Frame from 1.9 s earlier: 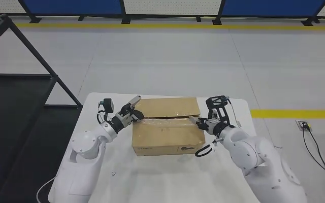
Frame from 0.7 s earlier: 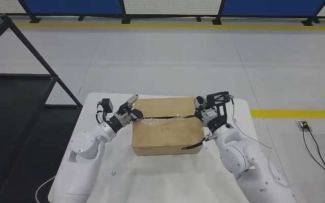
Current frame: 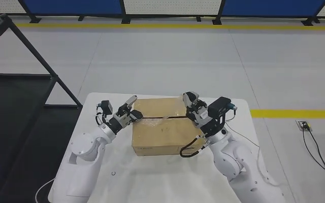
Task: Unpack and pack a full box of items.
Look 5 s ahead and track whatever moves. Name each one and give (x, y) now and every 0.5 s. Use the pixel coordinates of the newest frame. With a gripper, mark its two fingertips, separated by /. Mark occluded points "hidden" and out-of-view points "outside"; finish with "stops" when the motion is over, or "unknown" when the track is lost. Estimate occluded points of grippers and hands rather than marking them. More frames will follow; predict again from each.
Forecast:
robot's right gripper: (183, 93)/(184, 93) (177, 93)/(177, 93) (173, 93)/(173, 93) (172, 90)/(172, 89) (183, 87)/(183, 87) (192, 94)/(193, 94) (199, 95)/(199, 95) (193, 89)/(193, 89) (192, 88)/(192, 88) (195, 90)/(195, 90) (200, 98)/(200, 98)

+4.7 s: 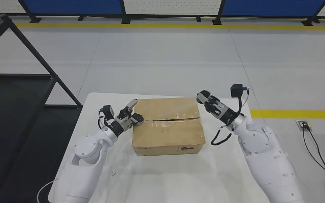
clear packing tape strip: (170, 111) (170, 114) (171, 117) (171, 119) (172, 119) stops
robot's right gripper: (197, 93)/(197, 93) (202, 101)/(202, 101) (204, 107)/(205, 107) (207, 110)/(207, 110) (207, 112)/(207, 112) (211, 110)/(217, 110) (211, 107)/(220, 108) (203, 118)/(206, 112) (195, 110)/(203, 113) (197, 108)/(201, 112) (190, 111)/(193, 117)

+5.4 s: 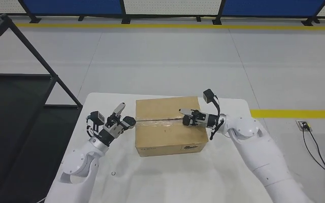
robot's left gripper: (133, 119)/(122, 102) (126, 123)/(113, 107) (121, 124)/(105, 109) (119, 125)/(101, 110) (121, 125)/(105, 109) (127, 123)/(112, 107) (129, 121)/(116, 105) (131, 120)/(118, 103) (130, 119)/(117, 102) (126, 120)/(112, 103) (119, 122)/(102, 107)
robot's right gripper: (180, 110)/(184, 119) (167, 109)/(173, 120) (156, 109)/(164, 120) (143, 112)/(155, 122) (148, 113)/(158, 121) (167, 108)/(175, 118) (189, 104)/(194, 117) (206, 102)/(206, 117) (203, 103)/(203, 117) (209, 102)/(205, 112) (189, 103)/(190, 115)

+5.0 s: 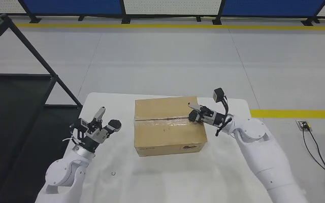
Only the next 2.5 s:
robot's left gripper: (119, 122)/(102, 107) (113, 127)/(93, 113) (107, 133)/(85, 121) (104, 138)/(80, 127) (106, 138)/(84, 127) (108, 136)/(87, 124)
robot's right gripper: (189, 103)/(190, 115) (166, 107)/(173, 119) (147, 109)/(158, 120) (135, 109)/(148, 120) (157, 97)/(159, 100) (206, 112)/(197, 103)

